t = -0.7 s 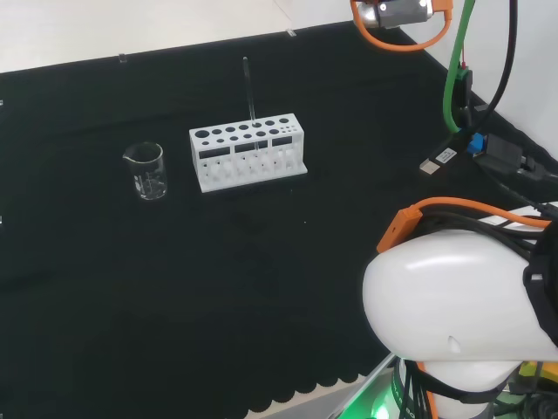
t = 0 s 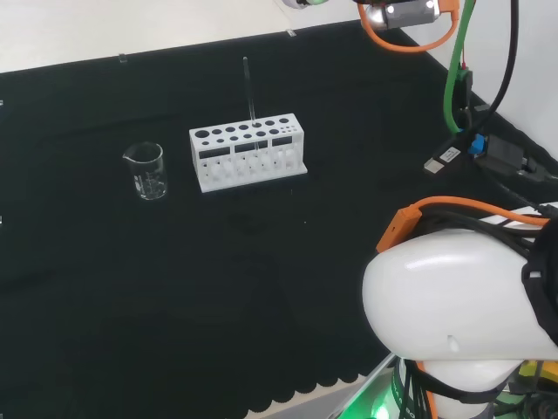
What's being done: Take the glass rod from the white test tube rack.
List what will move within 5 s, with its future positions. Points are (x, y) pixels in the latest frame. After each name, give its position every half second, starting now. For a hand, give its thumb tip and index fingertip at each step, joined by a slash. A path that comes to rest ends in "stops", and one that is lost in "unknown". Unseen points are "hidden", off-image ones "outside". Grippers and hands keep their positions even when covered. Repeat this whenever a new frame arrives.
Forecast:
five-fingered robot hand: (289, 3)/(301, 0) (287, 3)/(299, 0) (285, 3)/(297, 0) (283, 3)/(295, 0) (272, 1)/(284, 0) (265, 8)/(277, 0) (254, 19)/(267, 0) (245, 30)/(257, 3) (242, 43)/(252, 17) (238, 56)/(248, 31) (236, 67)/(244, 45)

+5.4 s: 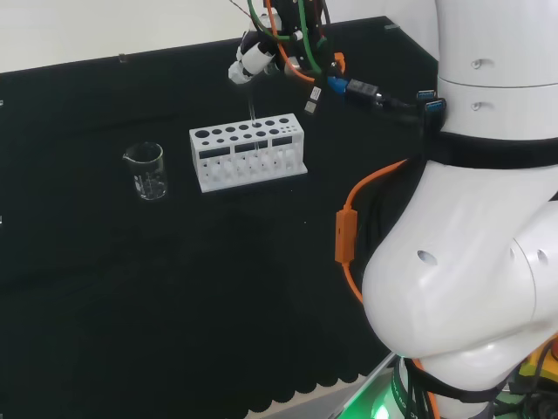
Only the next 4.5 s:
clear glass rod: (252, 113) (252, 113) (252, 113) (252, 112) (253, 110) (253, 109) (251, 100) (248, 71) (246, 54) (249, 51)
five-fingered robot hand: (235, 75)/(242, 55) (239, 80)/(242, 63) (247, 78)/(242, 64) (251, 75)/(243, 64) (252, 71)/(245, 61) (251, 71)/(244, 60) (250, 65)/(243, 55) (247, 41)/(240, 30) (249, 30)/(242, 19) (253, 27)/(246, 17)

